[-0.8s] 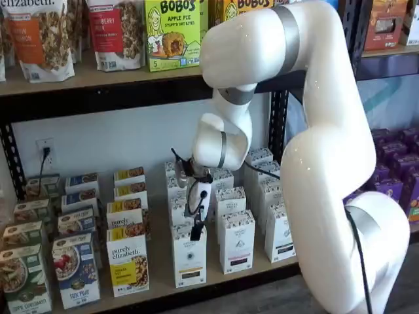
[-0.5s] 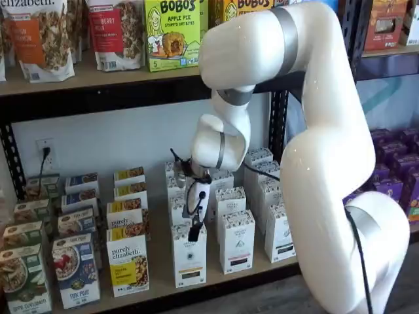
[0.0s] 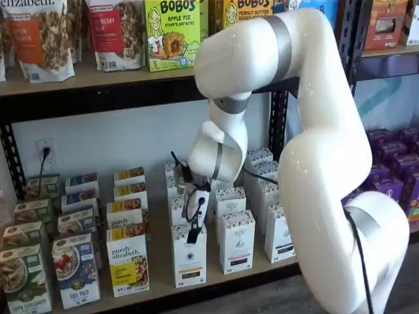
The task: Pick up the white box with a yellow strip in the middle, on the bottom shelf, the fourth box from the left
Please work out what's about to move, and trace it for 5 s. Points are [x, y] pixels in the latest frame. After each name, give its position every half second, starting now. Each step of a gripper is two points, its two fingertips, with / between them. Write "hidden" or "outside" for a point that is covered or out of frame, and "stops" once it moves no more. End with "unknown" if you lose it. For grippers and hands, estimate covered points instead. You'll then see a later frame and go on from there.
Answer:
gripper: [192, 241]/[186, 218] [190, 242]/[185, 219] [191, 241]/[186, 219] [192, 241]/[187, 219] [193, 240]/[188, 219] [193, 244]/[187, 224] [194, 247]/[189, 227] [194, 249]/[188, 229] [193, 249]/[188, 231] [193, 248]/[189, 233] [194, 247]/[190, 235]

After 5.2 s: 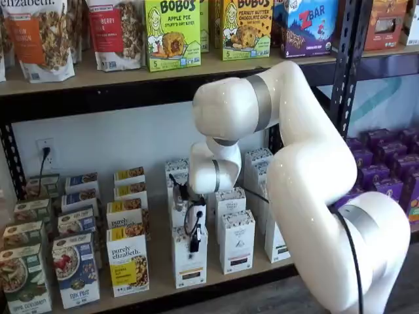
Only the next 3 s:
white box with yellow strip: [190, 257] [191, 261] [192, 265] [193, 270] [198, 271] [207, 268] [212, 264]
gripper: [194, 247]/[190, 235] [193, 247]/[190, 235] [194, 252]/[190, 240] [197, 259]/[194, 246] [204, 260]/[199, 247] [212, 257]/[208, 243] [217, 250]/[212, 236]

